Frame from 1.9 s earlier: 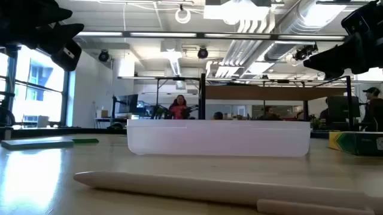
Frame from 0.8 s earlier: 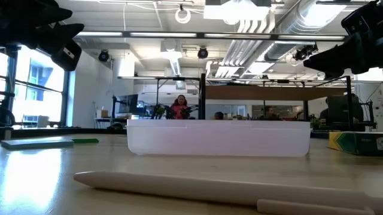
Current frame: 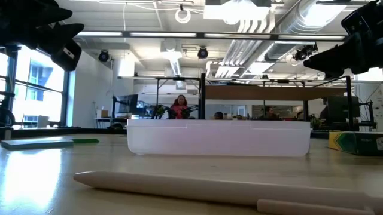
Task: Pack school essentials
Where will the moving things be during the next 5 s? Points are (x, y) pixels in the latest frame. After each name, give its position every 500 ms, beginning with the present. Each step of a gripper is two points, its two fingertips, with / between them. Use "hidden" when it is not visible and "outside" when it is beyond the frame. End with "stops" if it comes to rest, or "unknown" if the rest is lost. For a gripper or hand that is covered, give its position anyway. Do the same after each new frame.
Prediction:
robot's left gripper: (81, 23)/(71, 12) (81, 23)/(71, 12) (85, 26)/(76, 15) (98, 57)/(92, 46) (109, 48)/(109, 42) (100, 89)/(103, 84) (92, 116)/(97, 112) (88, 129)/(93, 127) (85, 139)/(90, 139) (82, 143)/(85, 143) (81, 143)/(83, 144)

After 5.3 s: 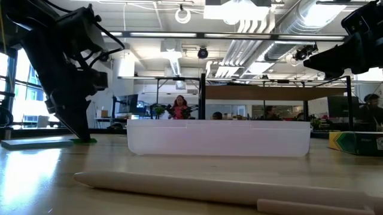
small green eraser: (83, 141) (118, 112) (155, 75) (168, 110) (173, 123) hidden hidden hidden hidden hidden hidden
robot's left gripper: (83, 139)/(84, 139) (127, 105)/(127, 103) (161, 72)/(161, 69) (175, 108)/(175, 107) (178, 117)/(178, 116) (184, 102)/(185, 100) (178, 43)/(177, 36) (158, 56)/(157, 46) (155, 55)/(154, 44) (155, 54)/(155, 44) (156, 53)/(156, 41)
robot's right gripper: (309, 61)/(304, 65) (309, 61)/(304, 65) (309, 61)/(304, 65) (309, 61)/(304, 65) (309, 61)/(304, 65) (309, 61)/(304, 65) (309, 63)/(304, 66) (308, 61)/(304, 67) (323, 23)/(313, 35) (364, 10)/(339, 35) outside

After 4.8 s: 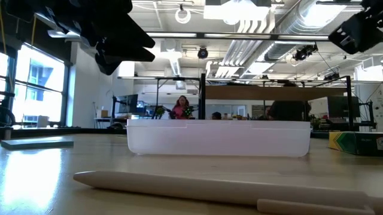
robot's left gripper: (155, 55)/(155, 43) (158, 49)/(158, 36) (157, 49)/(158, 37) (157, 50)/(158, 37) (157, 50)/(158, 37) (156, 50)/(157, 38) (156, 51)/(156, 39) (154, 52)/(154, 39) (150, 60)/(148, 48) (140, 75)/(139, 67) (132, 91)/(133, 87)
robot's right gripper: outside/(366, 51) outside outside outside outside outside outside outside outside (252, 69)/(252, 69) (184, 59)/(185, 59)

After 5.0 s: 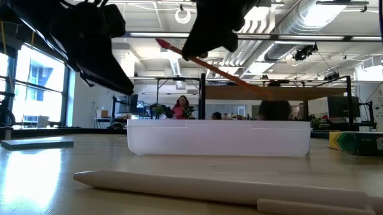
orange pencil with pink eraser cap: (216, 70) (225, 93) (225, 102) hidden hidden hidden hidden hidden hidden hidden hidden
robot's left gripper: (132, 91)/(133, 87) (131, 93)/(131, 90) (129, 94)/(129, 90) (129, 94)/(129, 90) (129, 96)/(129, 90) (117, 86)/(103, 72) (90, 26)/outside (15, 93)/outside outside outside outside
robot's right gripper: (184, 59)/(185, 59) (192, 80)/(192, 81) (198, 90)/(198, 91) (196, 87)/(198, 92) (203, 40)/(204, 48) (214, 42)/(215, 48) (217, 48)/(217, 53) stops

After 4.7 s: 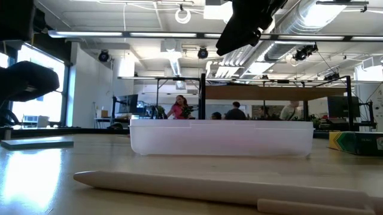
dark pencil with red eraser cap: hidden hidden hidden (24, 177) (15, 156) (75, 109) (170, 54) hidden hidden hidden hidden
robot's left gripper: outside outside outside outside outside (26, 105)/(25, 105) (176, 46)/(175, 46) (197, 77)/(197, 77) (194, 105)/(194, 105) (196, 107)/(196, 105) (191, 86)/(190, 83)
robot's right gripper: (218, 49)/(219, 55) (217, 50)/(218, 56) (217, 50)/(218, 56) (217, 50)/(218, 56) (217, 50)/(218, 56) (217, 42)/(219, 48) (226, 24)/(229, 29) (233, 31)/(235, 36) (235, 33)/(237, 38) (237, 36)/(240, 40) (244, 25)/(245, 32)

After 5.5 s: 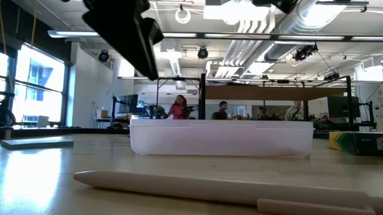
robot's left gripper: (154, 75)/(148, 72) (94, 100)/(83, 99) (80, 107)/(67, 107) (105, 103)/(96, 103) (98, 103)/(89, 103) (103, 102)/(95, 101) (82, 99)/(68, 97) (61, 95)/(40, 91) stops
robot's right gripper: outside/(255, 3) outside/(252, 5) outside outside/(273, 5) outside/(311, 27) outside/(316, 63) (322, 60)/(274, 95) outside/(319, 172) outside/(343, 196) outside/(337, 193) (377, 210)/(326, 187)

